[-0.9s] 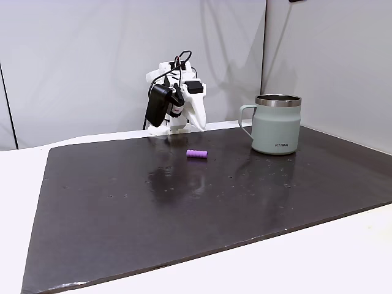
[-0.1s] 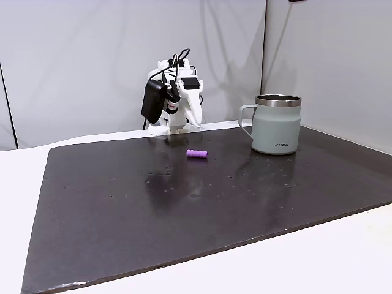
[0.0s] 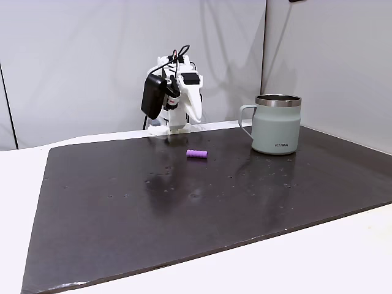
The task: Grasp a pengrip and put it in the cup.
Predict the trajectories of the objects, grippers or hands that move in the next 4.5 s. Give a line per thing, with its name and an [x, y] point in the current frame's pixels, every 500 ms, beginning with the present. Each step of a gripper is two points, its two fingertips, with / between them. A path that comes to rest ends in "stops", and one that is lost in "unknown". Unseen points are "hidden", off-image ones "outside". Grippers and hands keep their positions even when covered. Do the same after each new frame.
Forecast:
purple pen grip: [197, 154] [197, 154] [197, 154] [197, 154] [197, 154] [197, 154] [202, 138] [211, 119] [242, 88] [266, 68]
white robot gripper: [200, 123]/[198, 121] [197, 112]/[195, 115] [199, 125]/[195, 126] [198, 137]/[195, 136] [198, 149]/[196, 146] [197, 162]/[196, 156] [203, 143]/[201, 139] [212, 121]/[210, 119] [245, 89]/[240, 87] [270, 69]/[263, 68]

